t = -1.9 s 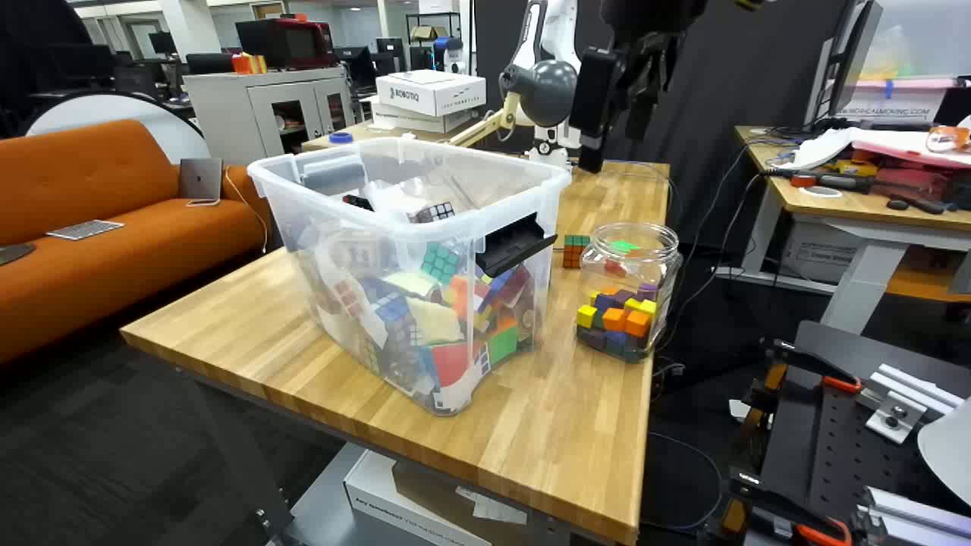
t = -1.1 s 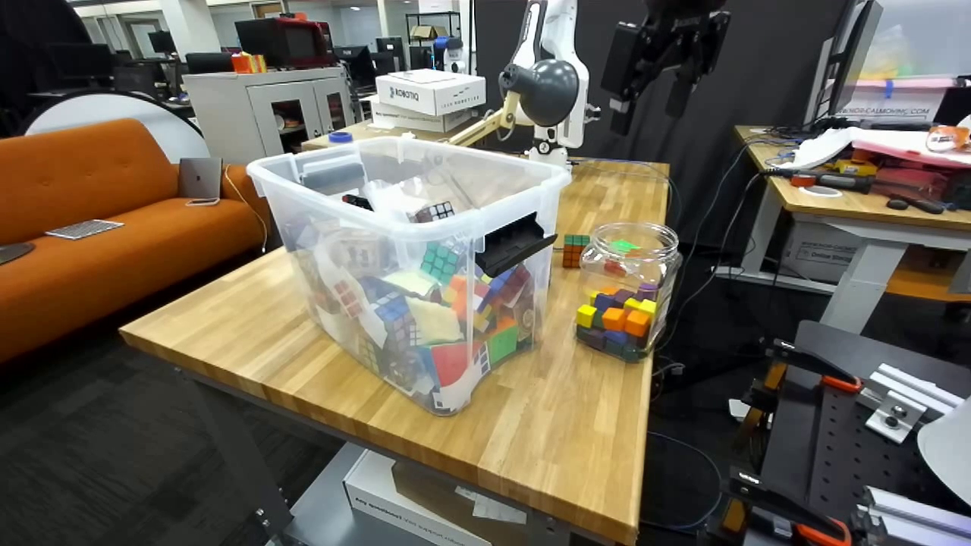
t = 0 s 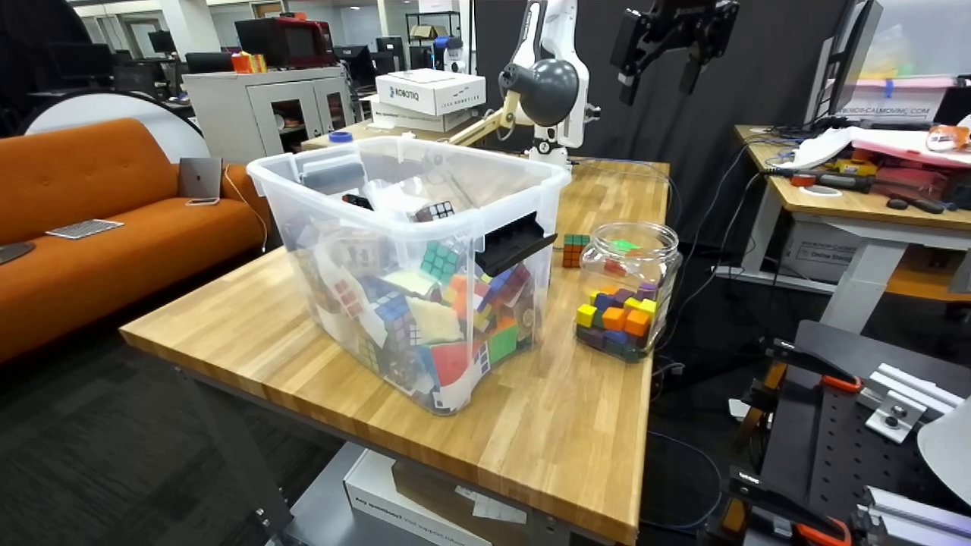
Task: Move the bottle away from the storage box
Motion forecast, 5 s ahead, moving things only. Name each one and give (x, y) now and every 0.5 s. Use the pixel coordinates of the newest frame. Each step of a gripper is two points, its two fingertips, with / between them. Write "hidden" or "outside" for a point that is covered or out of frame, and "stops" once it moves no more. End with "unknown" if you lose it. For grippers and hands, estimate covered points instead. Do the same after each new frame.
gripper: (681, 91)/(628, 102) (651, 118)/(602, 128) (651, 117)/(601, 127) (611, 125)/(564, 131) (577, 160)/(534, 166) (575, 161)/(533, 168) (573, 171)/(531, 179) (572, 212)/(532, 219) (559, 215)/(519, 221) (564, 226)/(524, 233) (551, 227)/(526, 232)

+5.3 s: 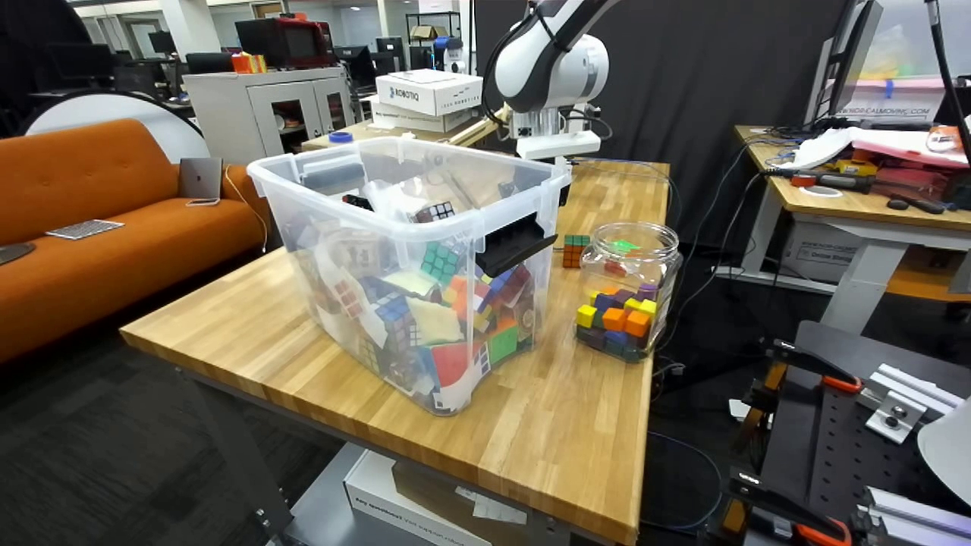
blue bottle with white cap: hidden hidden (548, 187) (587, 159) (613, 152) (612, 161) (610, 170) (607, 182) (606, 197) (606, 207) (613, 207)
gripper: (548, 227)/(525, 232) (552, 222)/(529, 226) (562, 174)/(539, 176) (604, 141)/(579, 140) (629, 134)/(606, 130) (628, 134)/(605, 130) (629, 151)/(607, 147) (620, 166)/(601, 162) (623, 185)/(604, 180) (618, 197)/(600, 192) (626, 195)/(608, 191)

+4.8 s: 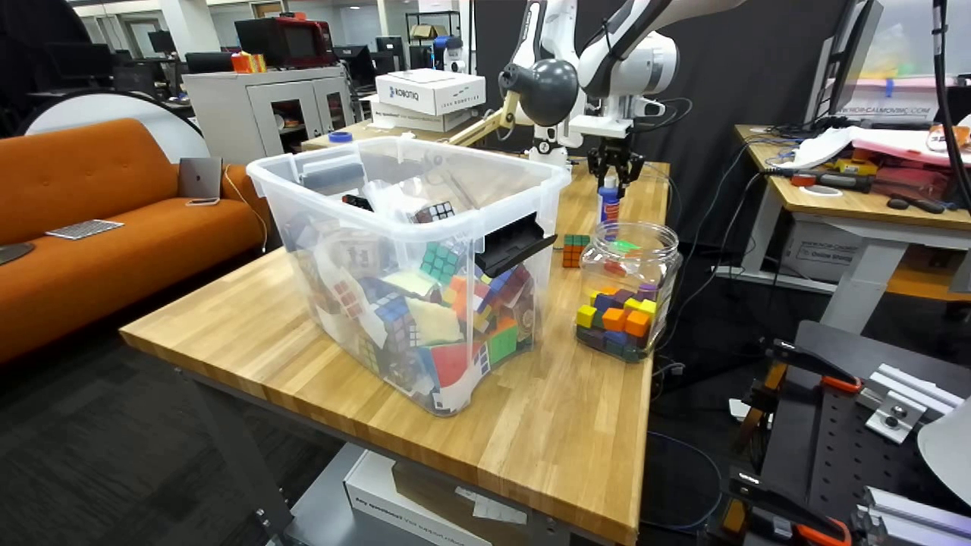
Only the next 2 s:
blue bottle with white cap: (607, 208) (621, 205) stops
gripper: (621, 196)/(603, 192) (634, 193)/(616, 189) (639, 190)/(618, 184) (642, 159)/(609, 151) (656, 140)/(620, 133)

